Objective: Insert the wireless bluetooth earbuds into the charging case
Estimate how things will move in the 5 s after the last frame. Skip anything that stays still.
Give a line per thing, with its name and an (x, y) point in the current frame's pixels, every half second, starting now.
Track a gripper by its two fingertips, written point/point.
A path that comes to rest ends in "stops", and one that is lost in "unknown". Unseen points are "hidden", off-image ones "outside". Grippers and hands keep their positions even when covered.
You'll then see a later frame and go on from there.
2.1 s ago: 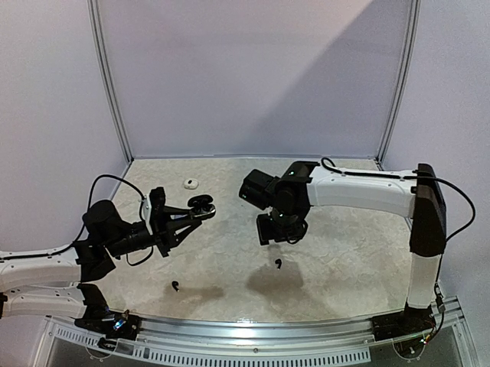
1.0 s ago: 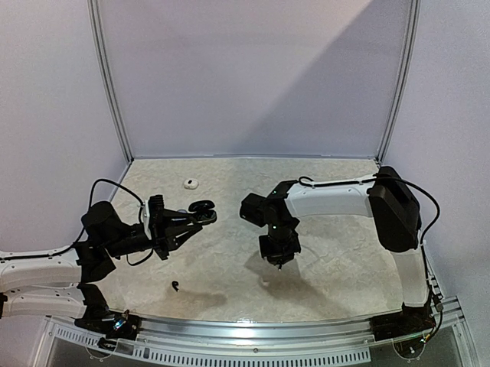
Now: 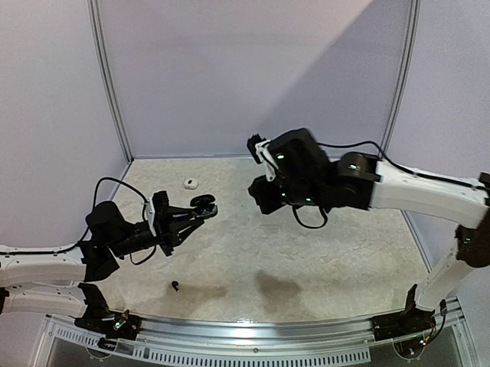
black charging case: (204, 206) (201, 203) (206, 204) (209, 198) (210, 198) (209, 197) stops
black earbud: hidden (194, 202) (201, 205) (213, 198) (219, 196) (215, 196) (212, 197) (210, 197) (209, 196) (210, 196) (208, 223)
robot's left gripper: (199, 211)/(203, 220) (198, 204)/(203, 213) (203, 207)/(208, 217) (205, 203)/(209, 212) stops
robot's right gripper: (251, 192)/(256, 189) (208, 198)/(211, 192) (211, 196)/(213, 189) (215, 196)/(218, 189) (218, 194)/(221, 188) (216, 196)/(218, 190) (214, 194)/(216, 188) (214, 194)/(216, 188) (212, 194)/(214, 187) (211, 193)/(215, 184) (212, 190)/(214, 186)

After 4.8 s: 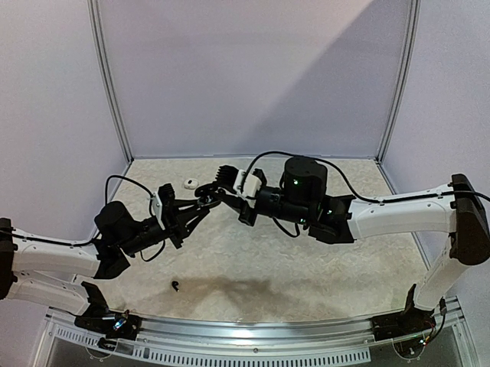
black charging case: (207, 195) (207, 194) (188, 182) (168, 173) (162, 173) (164, 174) stops
black earbud: (211, 196) (205, 255) (199, 271) (196, 273) (196, 273) (196, 273) hidden hidden (198, 274) hidden hidden
robot's left gripper: (204, 202)/(208, 210) (204, 202)/(208, 209) (193, 193)/(198, 198) (158, 179)/(164, 182) (159, 182)/(165, 185) (160, 183)/(166, 186) stops
robot's right gripper: (212, 192)/(215, 184) (212, 191)/(215, 184) (232, 130)/(244, 120) (208, 206)/(220, 204) (191, 255)/(196, 254) (188, 268)/(189, 268) (193, 287)/(194, 286) (195, 284)/(196, 283) (189, 262)/(190, 261) (192, 275)/(193, 274) (203, 284)/(204, 283)

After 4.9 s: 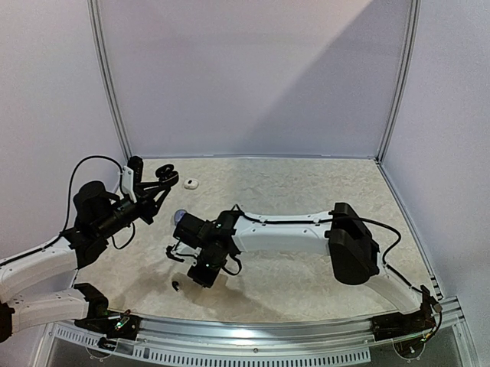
robot's right gripper: (199, 283)/(200, 281) (218, 289)/(219, 285) (229, 295)/(229, 289) (231, 286)/(231, 274) (224, 255)/(246, 249) (223, 285)/(243, 282) (231, 289)/(243, 286) (233, 294)/(241, 292) (234, 295)/(246, 289) (243, 297)/(256, 287) (252, 304)/(265, 292)

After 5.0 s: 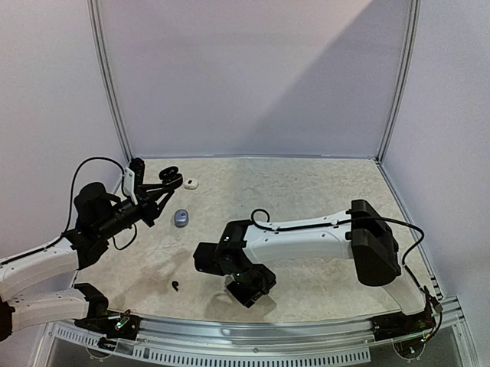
black charging case: (171, 177) (171, 177) (171, 177) (171, 177) (172, 178) (176, 172) (184, 160) (187, 159) (195, 167) stops
black earbud: hidden (247, 294) (247, 294) (247, 294) (248, 292) (251, 237) (242, 144) (218, 137) (205, 135) (205, 147) (204, 156)
robot's left gripper: (167, 186)/(172, 190) (167, 186)/(172, 190) (167, 186)/(172, 190) (167, 186)/(172, 190) (167, 186)/(172, 190) (174, 189)/(178, 193) (181, 165)/(185, 172) (180, 159)/(182, 168) (190, 174)/(193, 183) (191, 173)/(195, 182) (194, 173)/(198, 183)
robot's right gripper: (252, 304)/(265, 292) (241, 293)/(255, 284) (239, 288)/(251, 282) (242, 294)/(253, 289) (245, 293)/(250, 291) (244, 238)/(249, 236) (234, 123)/(239, 119) (212, 126)/(216, 121) (203, 133)/(207, 126) (203, 147)/(206, 140) (201, 151)/(204, 144)

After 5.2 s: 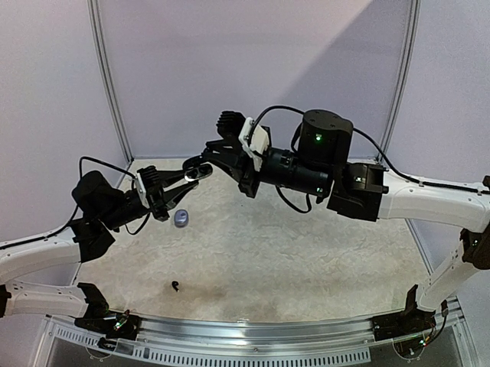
black charging case: (198, 168) (202, 177) (202, 174) (201, 175) (205, 189) (207, 207) (209, 191) (204, 176) (204, 184) (210, 220) (206, 243)
black earbud: (204, 158) (220, 142) (223, 138) (207, 159) (214, 164) (219, 190) (218, 166) (230, 156) hidden (305, 248) (305, 255)
robot's left gripper: (193, 171)/(197, 182) (197, 179)/(201, 190) (197, 178)/(201, 188) (196, 179)/(199, 187) (201, 191)/(202, 201) (204, 206)/(202, 218) (206, 196)/(205, 207) (198, 181)/(203, 189) (198, 186)/(202, 196) (205, 219)/(206, 230) (201, 241)/(201, 252)
robot's right gripper: (202, 156)/(205, 148) (219, 140)/(223, 133) (222, 135)/(226, 129) (202, 161)/(205, 155) (212, 158)/(214, 151) (217, 191)/(217, 182) (215, 167)/(216, 159) (227, 147)/(232, 145) (287, 192)/(292, 192) (302, 243)/(307, 242) (302, 251)/(307, 250)

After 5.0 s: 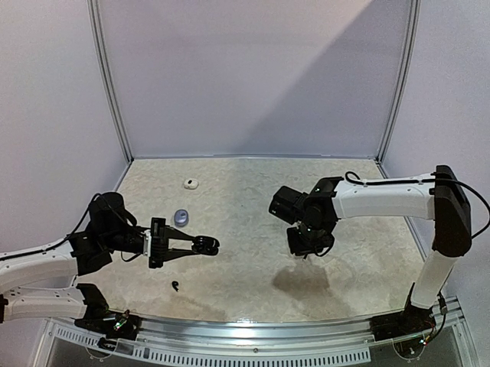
black charging case: (205, 245) (205, 254) (204, 257) (206, 237) (208, 217) (208, 216) (207, 216) (207, 217) (206, 216) (206, 217) (207, 222)
black earbud: (305, 255) (305, 258) (306, 258) (303, 262) (299, 266) (293, 259) (285, 255) stops
robot's left gripper: (201, 242)/(200, 253) (201, 248)/(200, 259) (200, 249)/(199, 260) (204, 237)/(203, 246) (203, 220)/(204, 225) (203, 219)/(204, 225) (202, 217)/(202, 223) (202, 219)/(202, 226) (202, 218)/(202, 225) (202, 217)/(202, 225) (202, 227)/(201, 236)
robot's right gripper: (302, 251)/(307, 250) (302, 254)/(307, 253) (302, 254)/(307, 253) (300, 249)/(305, 247) (296, 263)/(300, 261) (274, 253)/(295, 245) (248, 212)/(269, 197) (212, 213)/(223, 181) (208, 217)/(217, 183) (207, 217)/(216, 186) (209, 211)/(221, 182)

